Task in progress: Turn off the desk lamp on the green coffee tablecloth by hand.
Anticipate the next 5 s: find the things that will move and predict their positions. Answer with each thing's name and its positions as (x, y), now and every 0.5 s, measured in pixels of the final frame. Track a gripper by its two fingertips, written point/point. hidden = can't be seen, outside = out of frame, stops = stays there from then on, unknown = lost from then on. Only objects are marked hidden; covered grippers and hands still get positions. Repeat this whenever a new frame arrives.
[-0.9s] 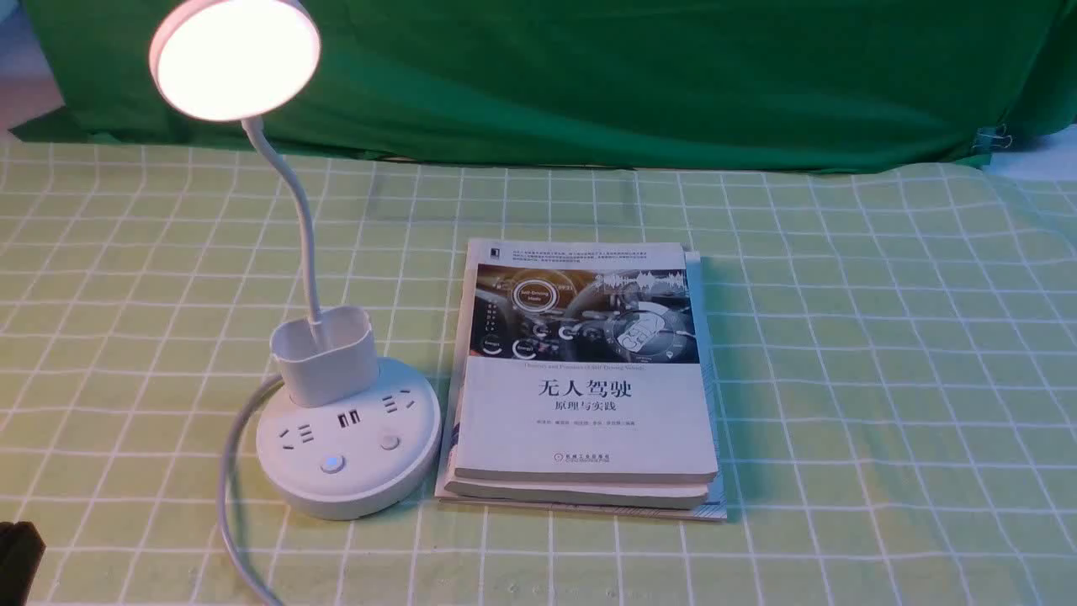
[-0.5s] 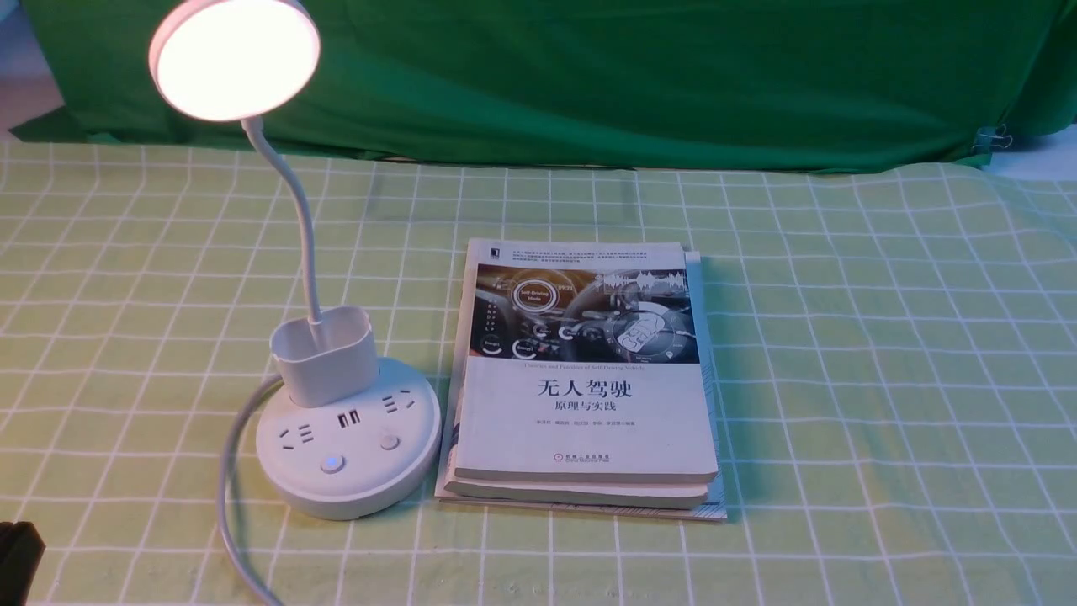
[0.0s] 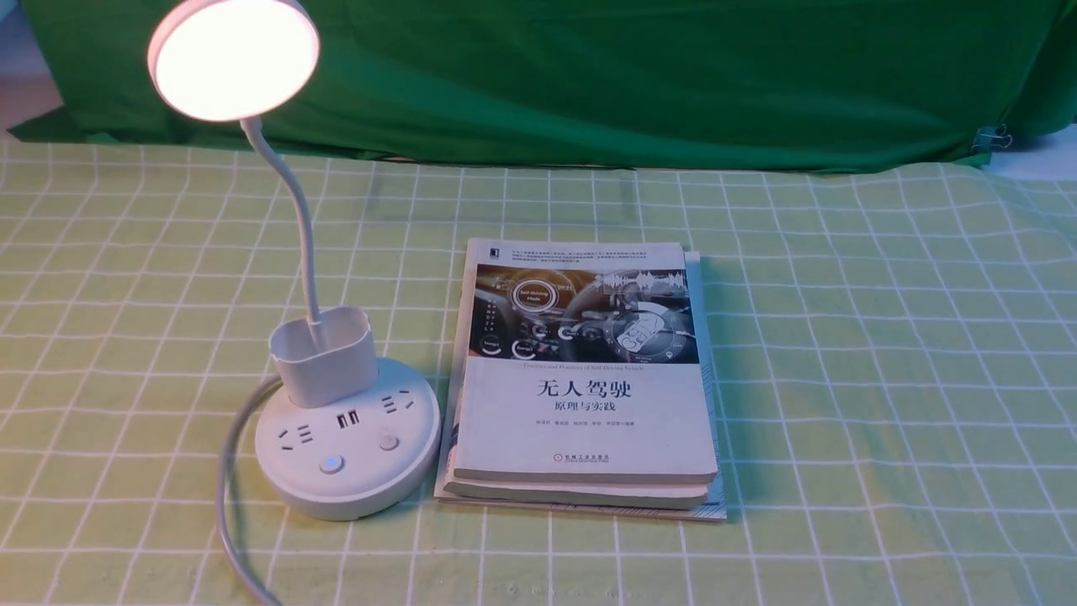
robot's left gripper: outside (61, 458)/(62, 458) (280, 521)/(281, 521) (317, 521)/(318, 522) (384, 455)/(384, 455) (403, 420)/(404, 420) (407, 436)/(407, 436) (401, 404)/(401, 405) (405, 434)/(405, 434) (402, 402)/(402, 402) (403, 435)/(403, 435)

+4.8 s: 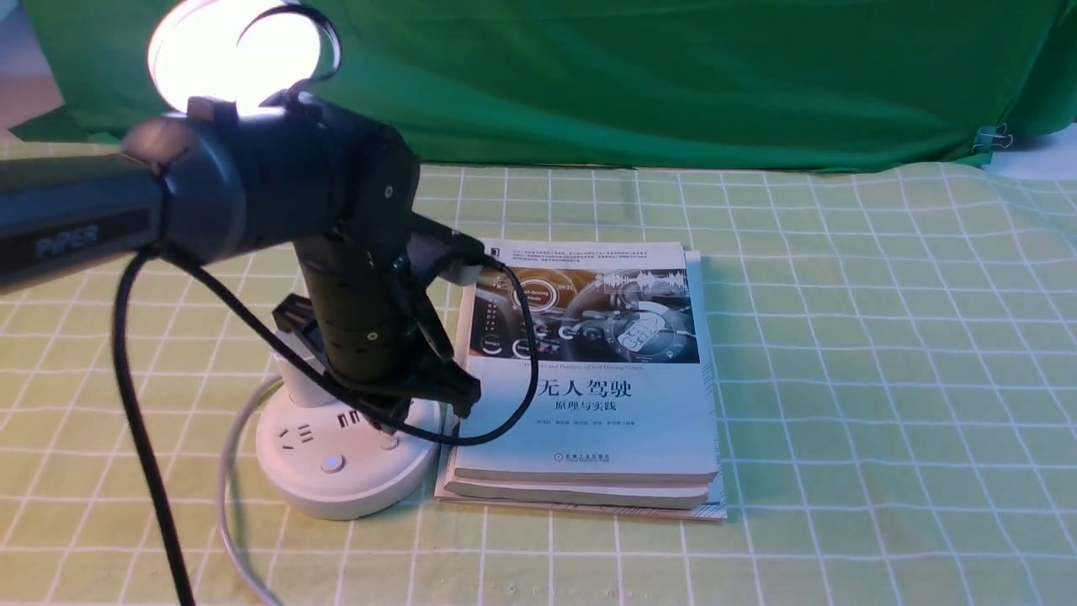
robot's left gripper: (401, 415)/(401, 415) (405, 414)/(406, 414) (353, 367)/(353, 368) (275, 432)/(276, 432) (275, 366)/(276, 366) (1, 312)/(2, 312) outside outside outside outside (8, 534)/(12, 534)

